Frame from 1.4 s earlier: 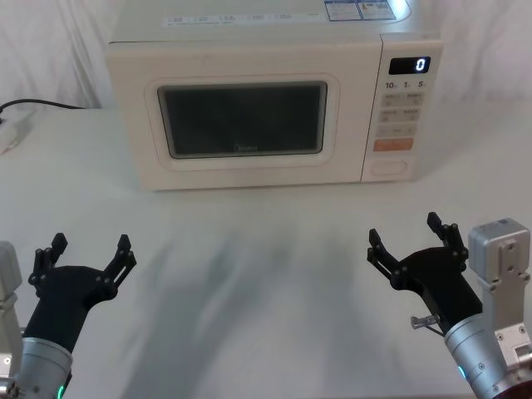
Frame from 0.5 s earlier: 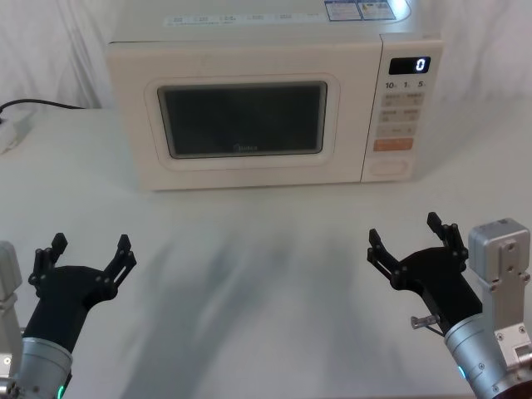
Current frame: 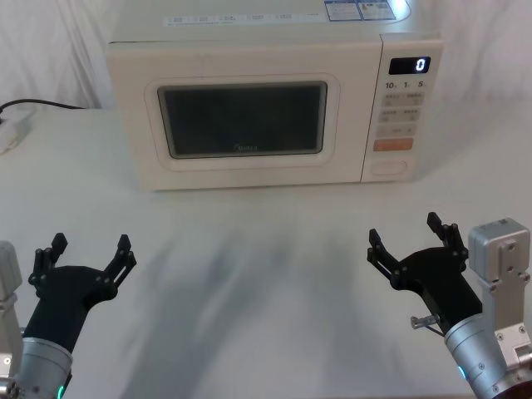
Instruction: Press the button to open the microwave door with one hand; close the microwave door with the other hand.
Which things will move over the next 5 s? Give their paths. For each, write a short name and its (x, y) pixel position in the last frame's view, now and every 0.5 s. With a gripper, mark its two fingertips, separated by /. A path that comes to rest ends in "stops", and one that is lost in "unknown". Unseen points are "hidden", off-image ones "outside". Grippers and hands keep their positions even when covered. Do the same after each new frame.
robot's right gripper: (374, 232)/(429, 218) (383, 229)/(419, 219) (397, 227)/(408, 224) (403, 228)/(404, 227) (404, 226)/(405, 226) (399, 215)/(400, 214) (389, 198)/(390, 198) (387, 185)/(388, 185) (390, 177)/(391, 177) (394, 169)/(395, 169) (396, 166)/(398, 166)

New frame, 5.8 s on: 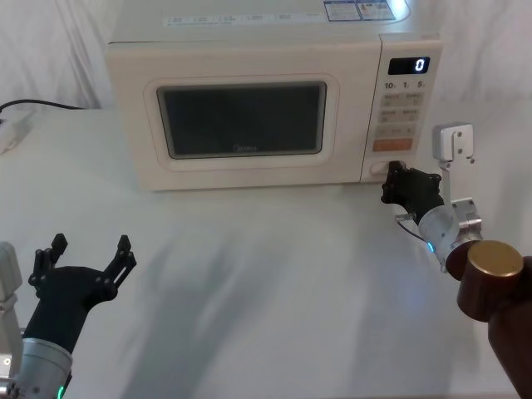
white microwave door: (244, 117) (243, 119) (232, 142) (206, 178) (179, 195) stops
robot's left gripper: (69, 243)/(126, 245) (69, 243)/(126, 245) (69, 243)/(126, 245) (69, 243)/(126, 245) (69, 243)/(126, 245) (69, 243)/(126, 245) (69, 243)/(126, 245) (69, 243)/(126, 245) (69, 243)/(126, 245) (70, 243)/(125, 245) (82, 243)/(114, 244)
robot's right gripper: (392, 164)/(394, 164) (389, 161)/(390, 161) (386, 159)/(387, 159) (386, 163)/(388, 163) (391, 167)/(393, 167) (397, 174)/(399, 173) (402, 184)/(404, 184) (403, 192)/(404, 192) stops

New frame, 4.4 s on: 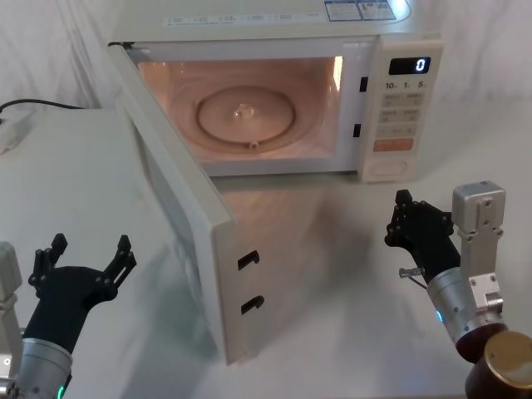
white microwave door: (179, 195) (179, 195) (179, 195) (179, 195) (179, 195) (179, 195) (183, 191) (207, 176) (223, 160) (236, 145) (244, 135)
robot's left gripper: (69, 243)/(126, 245) (79, 243)/(117, 244) (92, 246)/(101, 246) (95, 247)/(97, 247) (100, 208)/(102, 208) (121, 167)/(123, 167) (147, 140)/(149, 141) (170, 126)/(172, 126) (202, 111)/(204, 111) (236, 99)/(238, 99) (259, 95)/(260, 95)

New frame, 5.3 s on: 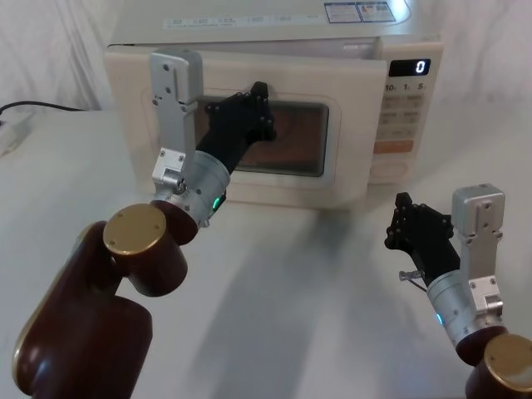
white microwave door: (245, 132) (246, 128) (246, 123) (246, 119) stops
robot's left gripper: (266, 90)/(267, 90) (270, 81)/(272, 82) (277, 76)/(278, 77) (277, 75)/(279, 75) (277, 74)/(279, 74) (269, 84)/(270, 84) (226, 117)/(228, 117) (178, 168)/(180, 168) (155, 207)/(157, 207) (148, 218)/(150, 218) (149, 218)/(150, 218)

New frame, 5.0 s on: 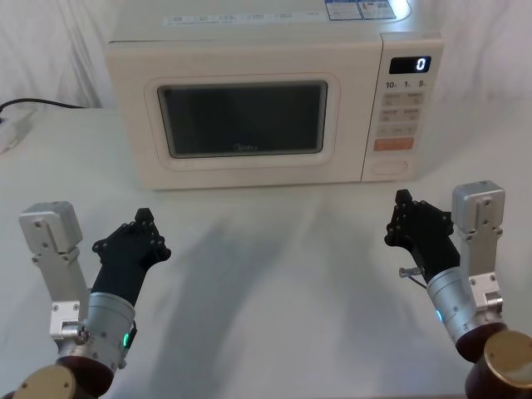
robot's left gripper: (149, 218)/(150, 218) (149, 218)/(150, 218) (149, 218)/(151, 218) (149, 218)/(151, 218) (149, 218)/(150, 218) (144, 217)/(157, 216) (133, 217)/(170, 213) (126, 218)/(176, 214) stops
robot's right gripper: (401, 194)/(402, 194) (401, 194)/(402, 194) (396, 193)/(406, 191) (383, 193)/(416, 188) (375, 195)/(426, 187) stops

